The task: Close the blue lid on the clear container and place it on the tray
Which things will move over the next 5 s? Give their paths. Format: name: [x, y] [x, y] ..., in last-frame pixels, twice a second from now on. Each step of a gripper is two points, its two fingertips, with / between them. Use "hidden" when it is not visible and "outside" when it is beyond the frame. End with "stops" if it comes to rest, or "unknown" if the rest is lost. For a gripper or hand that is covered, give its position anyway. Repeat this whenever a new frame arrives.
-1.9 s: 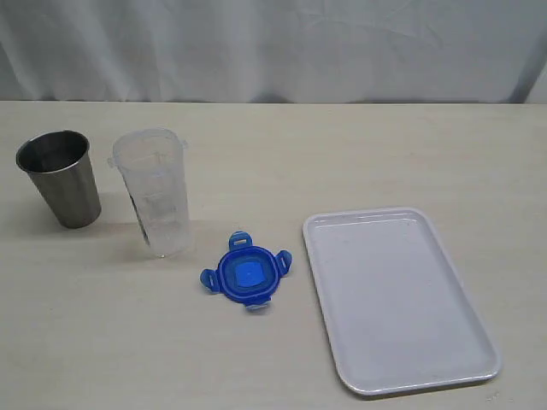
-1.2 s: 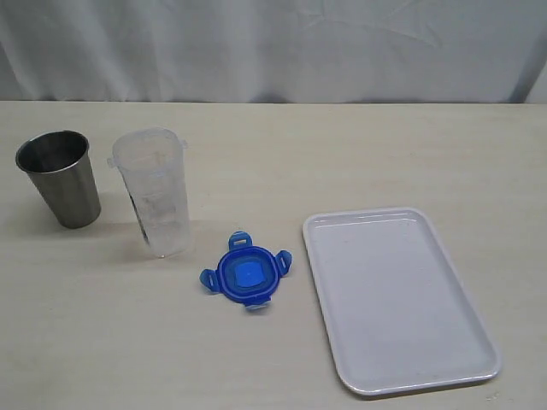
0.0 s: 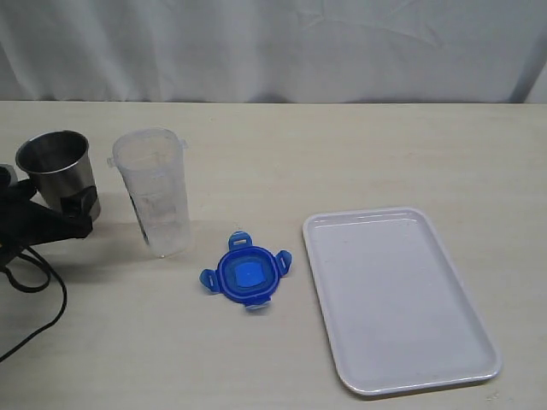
stainless steel cup: [61, 178] [61, 178] [61, 178] [59, 169] [52, 135] [55, 108] [66, 97] [87, 103] [90, 103] [93, 103] [95, 102]
robot's left gripper: [36, 184]/[95, 192] [45, 173]/[102, 181] [51, 175]/[101, 182] [52, 173]/[101, 182] [43, 136]/[95, 147] [38, 90]/[93, 105] [66, 93]/[117, 119] [76, 92]/[123, 131] [77, 87]/[120, 135] [79, 83]/[119, 136] [81, 78]/[119, 133]

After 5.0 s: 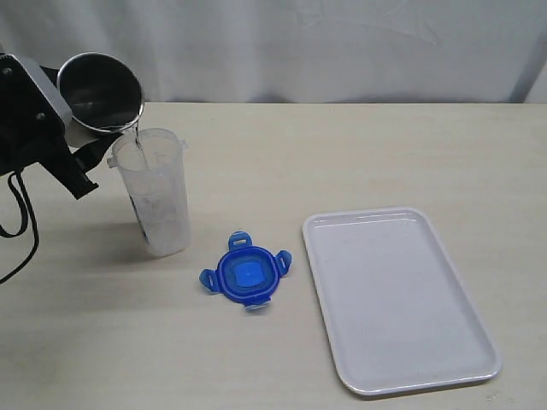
stainless steel cup: [95, 102] [95, 102] [95, 104] [96, 104] [97, 104] [96, 103] [61, 97] [56, 111] [68, 127] stops
robot's left gripper: [81, 78]/[119, 133] [81, 77]/[119, 133] [81, 78]/[118, 134] [78, 84]/[120, 134] [83, 80]/[119, 137] [84, 75]/[118, 134] [53, 89]/[106, 121] [41, 112]/[89, 114] [59, 129]/[103, 131] [55, 127]/[107, 129] [54, 135]/[107, 138]

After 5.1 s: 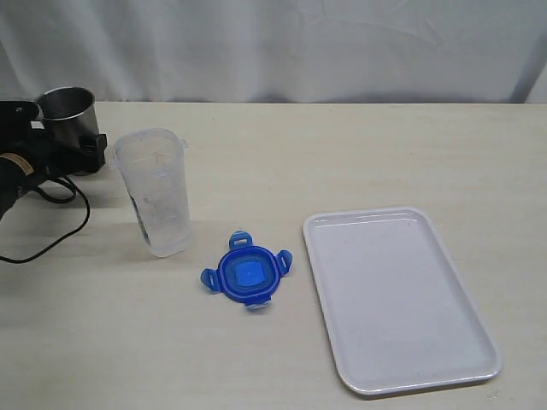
blue lid with four tabs: [248, 272] [248, 272] [248, 272] [248, 272] [248, 272] [248, 272] [249, 272] [235, 306] [198, 391] stops
robot's left gripper: [53, 136]/[106, 139] [33, 151]/[90, 155] [14, 221]/[41, 217] [132, 273]/[149, 269] [182, 292]/[213, 293] [197, 296]/[229, 293] [197, 288]/[226, 283] [205, 289]/[212, 287] [210, 289]/[213, 289] [156, 310]/[181, 329] [79, 256]/[110, 274]

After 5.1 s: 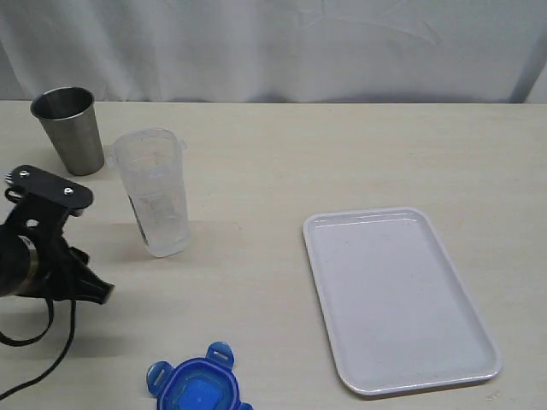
blue lid with four tabs: [198, 391] [198, 391] [198, 391] [198, 391] [198, 391] [198, 391] [197, 391] [197, 350] [194, 234] [168, 76] [139, 70]
robot's left gripper: [56, 256]/[91, 271] [122, 346]/[153, 365] [139, 349]/[167, 370] [135, 360]/[162, 382] [149, 358]/[176, 380] [148, 366]/[174, 389] [157, 365]/[171, 378] [169, 350]/[174, 355] [159, 224]/[164, 230] outside outside

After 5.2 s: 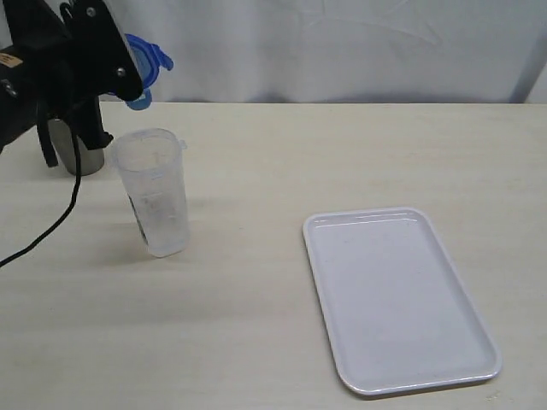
blue lid with four tabs: [125, 67] [135, 86] [130, 91] [88, 58] [142, 83] [145, 116] [135, 128] [144, 130] [144, 127] [142, 106] [136, 82]
robot's left gripper: [103, 37]/[107, 44] [121, 70]/[123, 77] [116, 61]/[118, 69] [53, 10]/[59, 19] [118, 69]/[121, 77] [126, 87]/[128, 95] [110, 100]/[113, 108] [132, 117]/[134, 124] [127, 105]/[129, 113] [120, 84]/[122, 92] [113, 64]/[116, 72]

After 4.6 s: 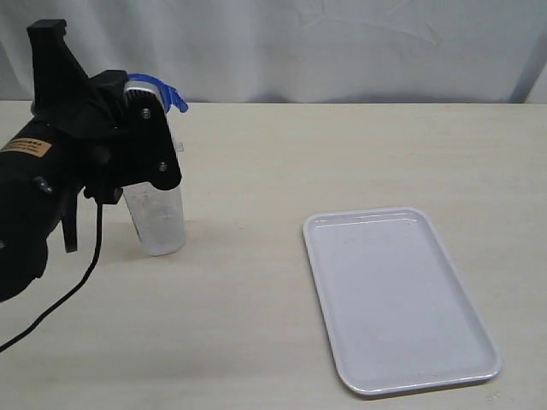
blue lid with four tabs: [141, 101] [135, 77] [144, 91] [141, 99] [150, 103] [150, 104] [144, 95] [140, 112] [150, 118] [154, 129] [160, 135]
robot's left gripper: [118, 77]/[121, 85] [104, 59]/[106, 67] [124, 62]/[127, 70] [125, 72]/[127, 79] [131, 77]/[133, 84] [131, 79]/[133, 87] [122, 71]/[124, 79] [121, 90]/[123, 98] [133, 97]/[135, 105] [149, 124]/[151, 132] [153, 145]/[155, 152]

